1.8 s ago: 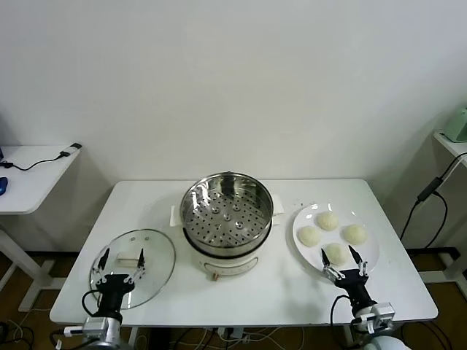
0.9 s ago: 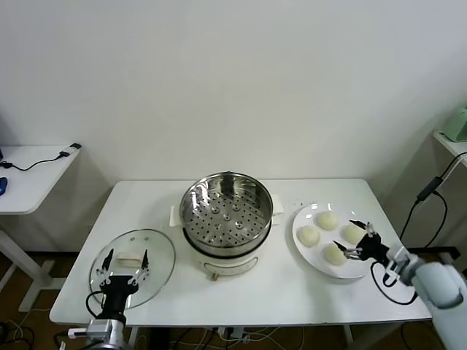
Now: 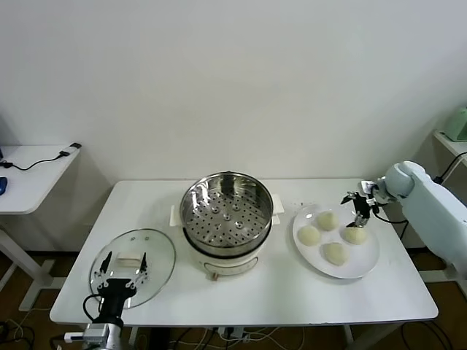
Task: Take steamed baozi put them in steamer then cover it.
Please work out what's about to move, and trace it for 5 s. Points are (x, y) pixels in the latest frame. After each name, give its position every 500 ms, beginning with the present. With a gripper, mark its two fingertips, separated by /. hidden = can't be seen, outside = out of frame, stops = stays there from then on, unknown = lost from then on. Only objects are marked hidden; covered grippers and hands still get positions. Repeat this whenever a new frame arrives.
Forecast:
white baozi: (328, 221) (328, 221) (327, 221) (328, 216) (316, 192) (282, 160) (243, 174) (231, 196) (228, 200) stops
robot's right gripper: (338, 204)/(343, 226) (328, 208)/(334, 229) (327, 212)/(333, 229) (327, 209)/(333, 225) (313, 171)/(324, 187) (258, 149)/(276, 161) (228, 179)/(249, 184) (220, 197)/(240, 199) (218, 193)/(243, 196) (236, 166)/(259, 181) (299, 175)/(307, 200)

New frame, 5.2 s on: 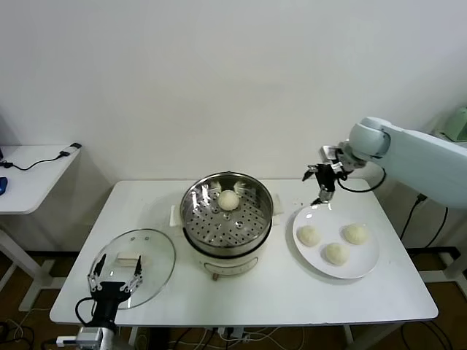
white baozi: (309, 236) (309, 236) (309, 236) (309, 235) (308, 234) (293, 209) (273, 178) (238, 172) (216, 199) (206, 214) (204, 219)
robot's right gripper: (313, 190)/(319, 214) (321, 218)/(326, 241) (312, 225)/(316, 247) (309, 226)/(313, 247) (309, 226)/(313, 244) (308, 196)/(312, 214) (277, 158)/(280, 178) (233, 168)/(236, 188) (210, 196)/(213, 215) (205, 207)/(209, 229) (212, 196)/(216, 220)

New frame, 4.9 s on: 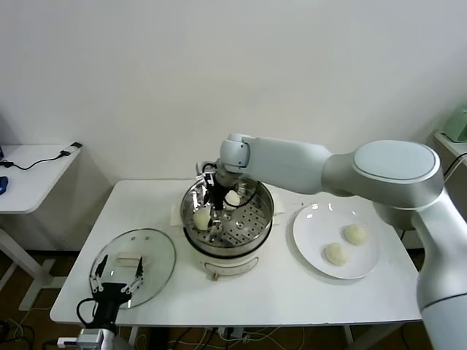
white baozi: (336, 254) (336, 254) (336, 254) (336, 254) (336, 254) (334, 247) (327, 214) (299, 192) (253, 191) (233, 221) (228, 233)
robot's left gripper: (107, 256)/(140, 258) (108, 255)/(141, 258) (107, 252)/(140, 254) (107, 255)/(140, 258) (108, 258)/(140, 261) (108, 259)/(141, 261) (109, 260)/(142, 263) (111, 264)/(144, 267) (108, 266)/(141, 269) stops
robot's right gripper: (208, 200)/(212, 223) (257, 183)/(263, 208) (322, 210)/(329, 235) (339, 235)/(346, 260) (334, 242)/(341, 265) (334, 244)/(340, 264) (326, 212)/(337, 230) (285, 167)/(304, 181) (235, 194)/(258, 200) (221, 226)/(245, 228) (215, 233)/(244, 233)

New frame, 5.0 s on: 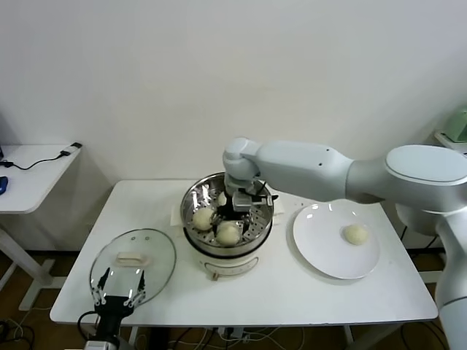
white baozi: (355, 234) (355, 234) (355, 234) (355, 234) (355, 234) (355, 234) (355, 234) (344, 211) (304, 173) (265, 181) (252, 202)
robot's left gripper: (109, 269)/(142, 272) (109, 268)/(142, 271) (110, 263)/(143, 267) (109, 262)/(142, 266) (109, 266)/(142, 269) (109, 268)/(142, 271) (110, 268)/(143, 271) (112, 268)/(145, 272) (122, 265)/(154, 270) (125, 262)/(157, 268) (125, 261)/(157, 267)
robot's right gripper: (215, 233)/(244, 233) (218, 213)/(247, 217) (268, 168)/(285, 190) (333, 187)/(341, 211) (356, 212)/(361, 235) (356, 223)/(361, 245) (354, 226)/(358, 244) (347, 206)/(349, 224) (304, 159)/(306, 177) (264, 173)/(267, 192) (253, 196)/(257, 214)

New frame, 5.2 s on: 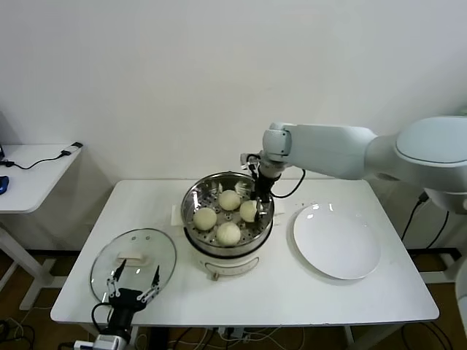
robot's left gripper: (125, 261)/(157, 267) (125, 260)/(156, 266) (124, 259)/(156, 265) (123, 254)/(154, 260) (120, 247)/(152, 254) (120, 239)/(144, 255) (128, 244)/(133, 263) (127, 241)/(131, 259) (127, 237)/(131, 254) (128, 239)/(131, 249) (131, 242)/(131, 243)
robot's right gripper: (253, 203)/(257, 221) (252, 203)/(257, 225) (250, 183)/(255, 206) (249, 158)/(245, 185) (266, 146)/(250, 167) (309, 164)/(288, 177) (340, 192)/(317, 201) (351, 206)/(327, 213) (356, 214)/(332, 221) (356, 218)/(333, 225) (358, 220)/(334, 227)

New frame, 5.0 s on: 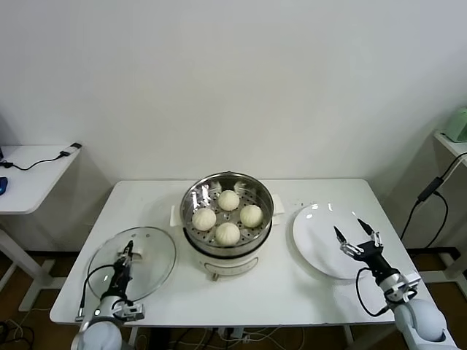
glass lid with white handle: (132, 265) (117, 255) (101, 232) (133, 212) (188, 203) (215, 203) (230, 206) (228, 207) stops
robot's left gripper: (131, 242)/(131, 243) (115, 232)/(116, 233) (89, 207)/(90, 209) (120, 184)/(121, 186) (182, 173)/(183, 175) (223, 177)/(224, 179) (228, 181)/(228, 183) (224, 182)/(224, 184) (224, 184)/(224, 186) (224, 182)/(224, 189) (214, 178)/(218, 199)

